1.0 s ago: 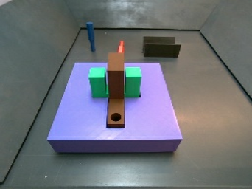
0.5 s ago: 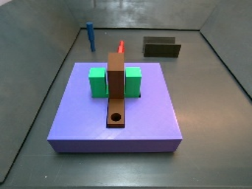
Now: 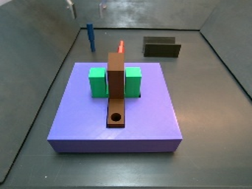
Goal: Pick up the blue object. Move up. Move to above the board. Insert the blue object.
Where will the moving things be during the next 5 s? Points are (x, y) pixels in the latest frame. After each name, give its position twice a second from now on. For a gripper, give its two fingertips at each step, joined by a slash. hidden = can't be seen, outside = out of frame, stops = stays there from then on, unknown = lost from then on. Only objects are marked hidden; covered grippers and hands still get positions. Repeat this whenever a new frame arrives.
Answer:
blue hexagonal peg: (91, 36) (91, 36) (90, 36) (88, 36) (88, 36) (87, 37) (85, 24) (81, 1) hidden hidden hidden
gripper: (101, 17)/(76, 17) (100, 24)/(75, 24) (100, 32)/(76, 32) (92, 33)/(82, 33) (93, 33)/(82, 33) (91, 33)/(81, 32) (90, 21)/(79, 21) outside outside outside outside

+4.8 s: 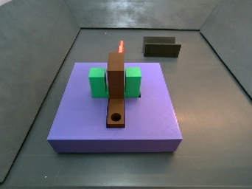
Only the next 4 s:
blue hexagonal peg: hidden hidden hidden (123, 41) (117, 67) (113, 87) (114, 94) (116, 99) (116, 105)
gripper: outside outside outside (137, 38)/(108, 39) (128, 67)/(101, 68) (125, 86)/(99, 87) (126, 90)/(102, 92) (126, 96)/(103, 97) (127, 107)/(106, 108)

